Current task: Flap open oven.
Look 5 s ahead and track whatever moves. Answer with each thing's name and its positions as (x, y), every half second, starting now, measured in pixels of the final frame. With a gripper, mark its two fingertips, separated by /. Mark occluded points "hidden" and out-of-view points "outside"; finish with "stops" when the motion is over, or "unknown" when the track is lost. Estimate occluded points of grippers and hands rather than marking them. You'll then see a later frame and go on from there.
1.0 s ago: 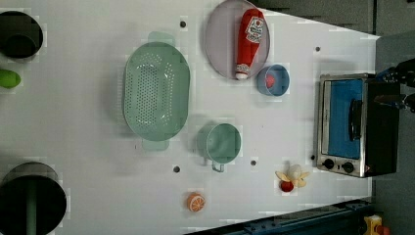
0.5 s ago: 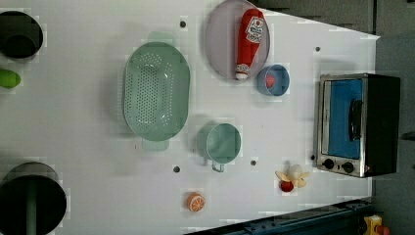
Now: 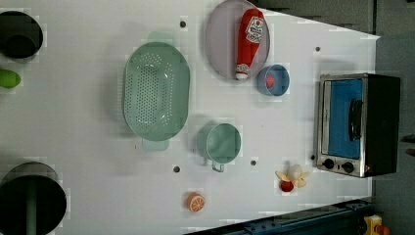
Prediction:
blue oven door with black handle: (344, 119) (344, 119) (344, 119) (344, 119) (344, 119) (344, 119) (343, 119) (336, 119) (326, 118) (314, 118) (311, 117)
robot gripper: (400, 140)/(407, 151) (389, 142)/(392, 145) (397, 129)/(399, 131) (385, 125)/(386, 127) (374, 124)/(375, 125) (363, 122)/(365, 124) (352, 120)/(353, 122) (336, 119)/(337, 121) (317, 118)/(318, 121) (300, 119)/(300, 122) (298, 117)/(299, 119)

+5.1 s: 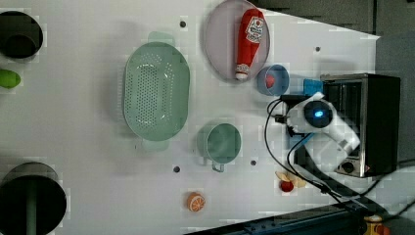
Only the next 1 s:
robot gripper: (299, 116)/(300, 118) (308, 99)/(310, 102) (327, 111)/(331, 115)

